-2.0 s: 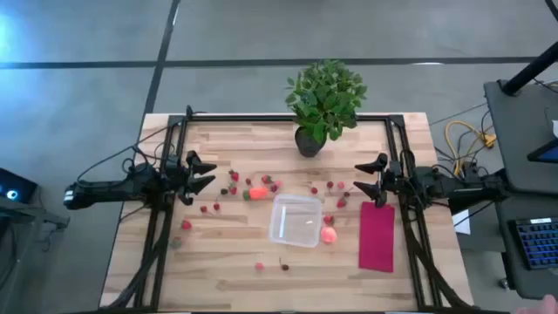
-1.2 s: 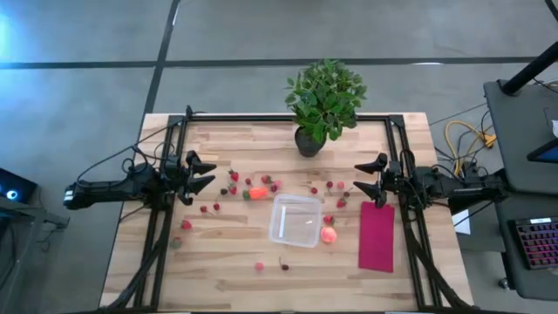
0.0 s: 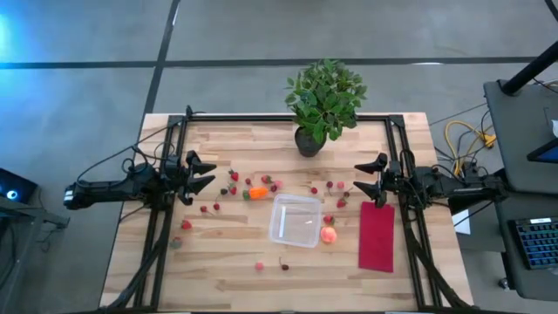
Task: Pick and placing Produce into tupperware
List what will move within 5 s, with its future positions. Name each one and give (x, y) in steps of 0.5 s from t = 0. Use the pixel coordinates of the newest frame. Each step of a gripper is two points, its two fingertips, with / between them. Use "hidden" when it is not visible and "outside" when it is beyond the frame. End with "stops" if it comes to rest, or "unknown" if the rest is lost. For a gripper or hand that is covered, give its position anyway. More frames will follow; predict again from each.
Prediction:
robot's left gripper: (217, 167)/(215, 176) (217, 167)/(216, 176) (214, 165)/(213, 174) (213, 163)/(211, 170) (211, 157)/(210, 163) stops
robot's right gripper: (353, 182)/(354, 167) (355, 173)/(357, 160) (375, 148)/(369, 144) (375, 152)/(362, 142) (373, 159)/(387, 157) (373, 153)/(387, 150) (354, 183)/(369, 177) (343, 188)/(356, 181) (337, 192)/(348, 182) (335, 190)/(342, 182) (340, 187)/(344, 183)

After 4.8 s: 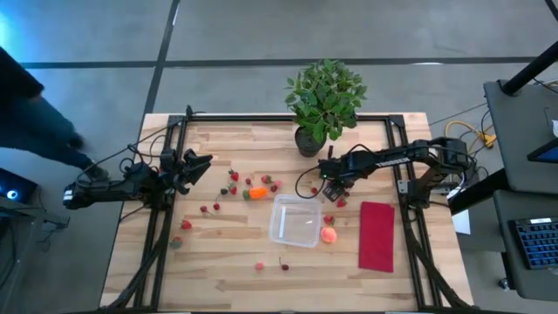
robot's left gripper: (213, 158)/(211, 164) (213, 158)/(211, 164) (213, 158)/(211, 164) (213, 159)/(211, 165) (215, 162)/(213, 169) (215, 162)/(213, 168) (217, 163)/(215, 170) (217, 163)/(216, 170) (223, 177)/(222, 186) stops
robot's right gripper: (337, 187)/(342, 182) (341, 190)/(344, 188) (317, 209)/(319, 206) (306, 208)/(313, 197) (333, 202)/(346, 199) (339, 194)/(352, 194) (342, 193)/(353, 193) (342, 193)/(352, 194) (341, 198)/(349, 198) (343, 197)/(348, 197) (320, 200)/(324, 199)

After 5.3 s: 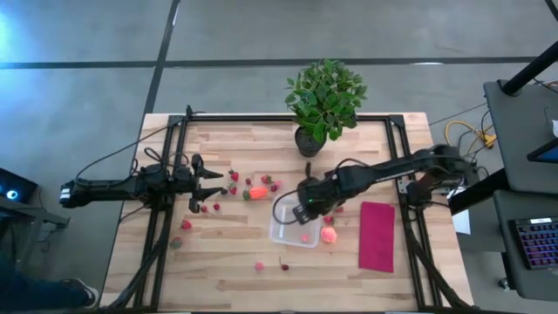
peach: (328, 235) (328, 235) (328, 235) (328, 235) (328, 235) (328, 235) (328, 235) (328, 235) (328, 235) (316, 233) (302, 226)
robot's right gripper: (307, 216)/(310, 214) (309, 222)/(318, 212) (326, 243)/(340, 229) (330, 241)/(345, 228) (320, 241)/(335, 230) (323, 239)/(338, 230) (321, 239)/(337, 232) (324, 237)/(338, 227) (324, 237)/(335, 228) (321, 252)/(332, 241) (300, 219)/(311, 207)

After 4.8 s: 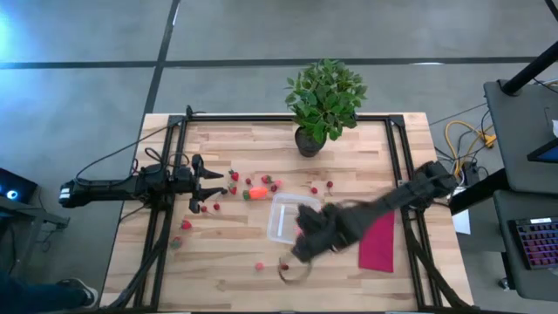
peach: (302, 229) (304, 221) (306, 213) stops
robot's right gripper: (299, 237)/(308, 225) (305, 216)/(320, 200) (335, 218)/(345, 203) (341, 210)/(351, 195) (337, 213)/(347, 198) (336, 216)/(345, 202) (334, 213)/(343, 203) (331, 211)/(341, 205) (332, 210)/(341, 204) (336, 209)/(343, 203) (334, 210)/(339, 205)

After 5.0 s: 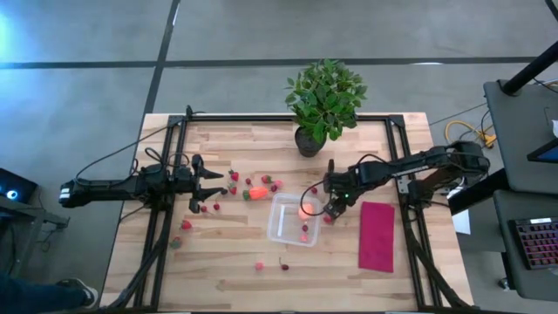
robot's right gripper: (334, 210)/(339, 205) (304, 208)/(309, 203) (301, 208)/(311, 196) (328, 188)/(341, 181) (327, 185)/(340, 182) (325, 183)/(337, 179) (325, 187)/(335, 183) (322, 185)/(332, 182) (324, 186)/(331, 184) (325, 189)/(329, 187) (303, 215)/(307, 212)

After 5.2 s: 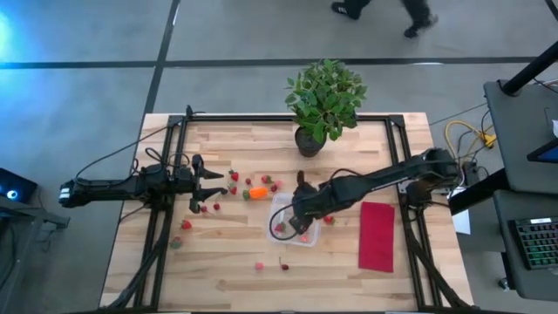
dark red cherry: hidden hidden (278, 217) (277, 217) (274, 215) (274, 208) stops
robot's right gripper: (299, 216)/(306, 210) (320, 192)/(331, 183) (321, 193)/(329, 185) (316, 196)/(322, 187) (309, 197)/(316, 188) (308, 194)/(315, 185) (318, 193)/(322, 181) (315, 196)/(319, 184) (311, 200)/(314, 188) (311, 192)/(314, 184) (313, 190)/(314, 186)

